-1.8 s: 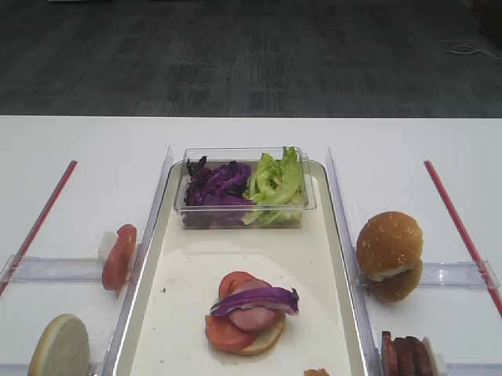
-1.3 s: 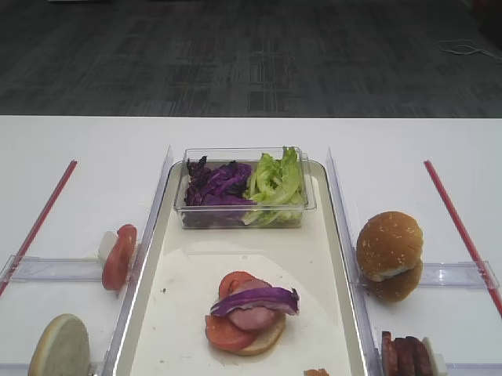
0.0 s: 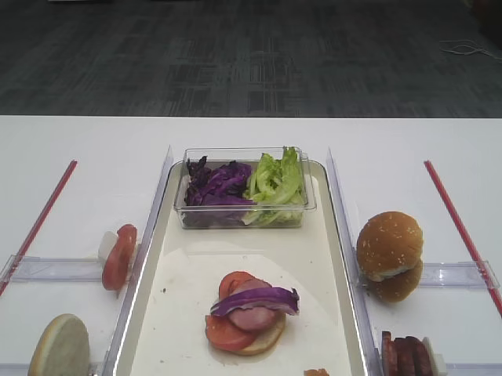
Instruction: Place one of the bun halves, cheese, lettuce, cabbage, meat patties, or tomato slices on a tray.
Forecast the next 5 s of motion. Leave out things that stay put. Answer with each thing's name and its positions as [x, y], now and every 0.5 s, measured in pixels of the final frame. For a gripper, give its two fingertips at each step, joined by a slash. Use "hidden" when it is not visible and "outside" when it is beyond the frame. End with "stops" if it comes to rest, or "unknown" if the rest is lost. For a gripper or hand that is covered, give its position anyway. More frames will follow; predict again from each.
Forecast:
robot's right gripper: outside outside outside outside outside [489, 240]/outside [469, 214]/outside [430, 209]/[474, 217] [416, 217]/[457, 224] [404, 215]/[439, 220] [408, 207]/[442, 208]

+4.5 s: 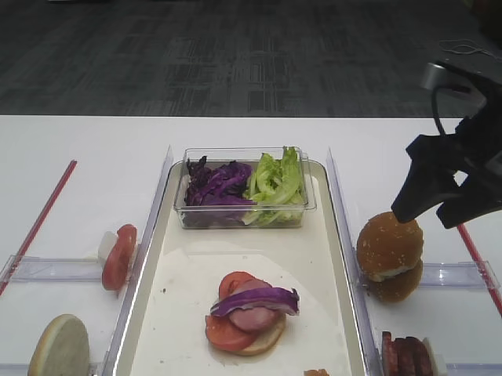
robot's right gripper: [403, 215]/[437, 219] [408, 207]/[442, 208] [412, 209]/[446, 210] [410, 210]/[446, 209] [409, 206]/[445, 206] [408, 206]/[445, 206] [407, 205]/[443, 206] [395, 222]/[430, 222] [383, 228]/[415, 229] [380, 228]/[409, 229] [385, 231]/[406, 233]

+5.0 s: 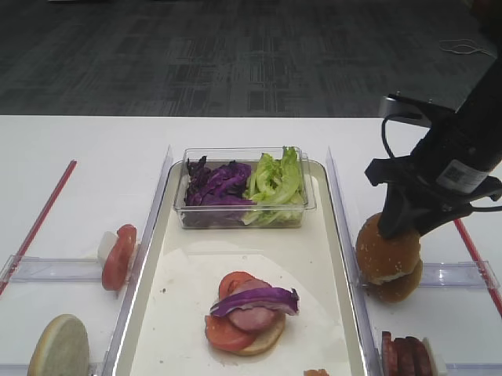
sesame bun top: [387, 248] [387, 249] [387, 250] [387, 249] [387, 248] [387, 247] [388, 244] [381, 223] [341, 207] [300, 192] [285, 227]
robot's right gripper: [385, 231]/[406, 233] [386, 234]/[404, 235] [386, 236]/[403, 237] [388, 236]/[401, 237] [386, 236]/[397, 237] [386, 235]/[396, 237] [387, 231]/[398, 232] [381, 209]/[392, 210] [346, 191]/[356, 194] [307, 170]/[314, 176] [295, 209]/[301, 216]

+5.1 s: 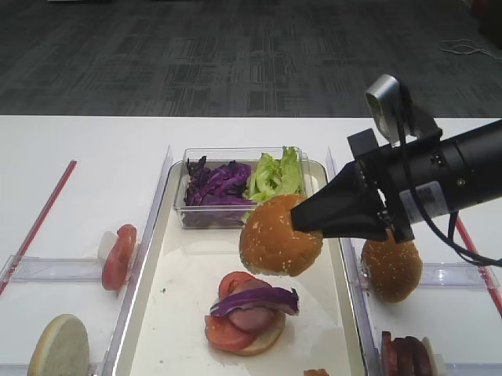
sesame bun top: [281, 236] [274, 241] [272, 242] [270, 245] [262, 257] [256, 274] [251, 288] [250, 293] stops
robot's right gripper: [295, 219]/[301, 225] [287, 224]/[292, 230] [287, 226]/[292, 232] [285, 227]/[291, 233] [277, 241]/[283, 247] [270, 258]/[276, 264] [264, 275]/[270, 281] [264, 280]/[270, 285] [258, 273]/[274, 288] [255, 270]/[275, 286] [254, 261]/[275, 280]

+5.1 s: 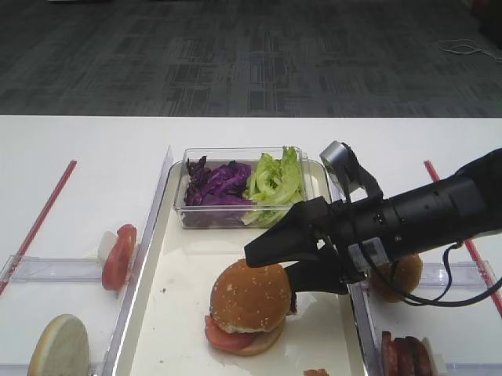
robot's right gripper: [254, 260]/[275, 279] [254, 263]/[277, 281] [258, 265]/[282, 282] [262, 263]/[288, 278] [264, 253]/[291, 267] [272, 248]/[300, 257] [290, 217]/[321, 217] [328, 222]/[362, 216] [354, 232]/[391, 222] [398, 232]/[441, 220] [431, 226]/[479, 217]

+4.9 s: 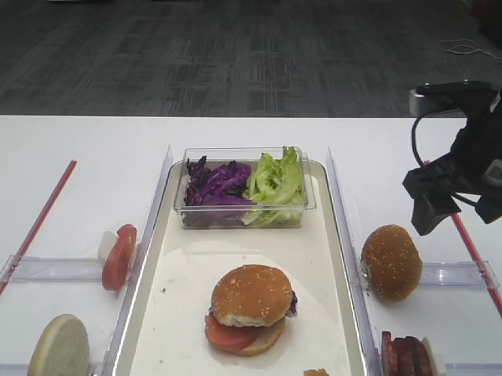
robot's right gripper: [426, 227]/[473, 218] [471, 218]/outside [490, 212]/outside outside outside outside outside outside outside outside outside

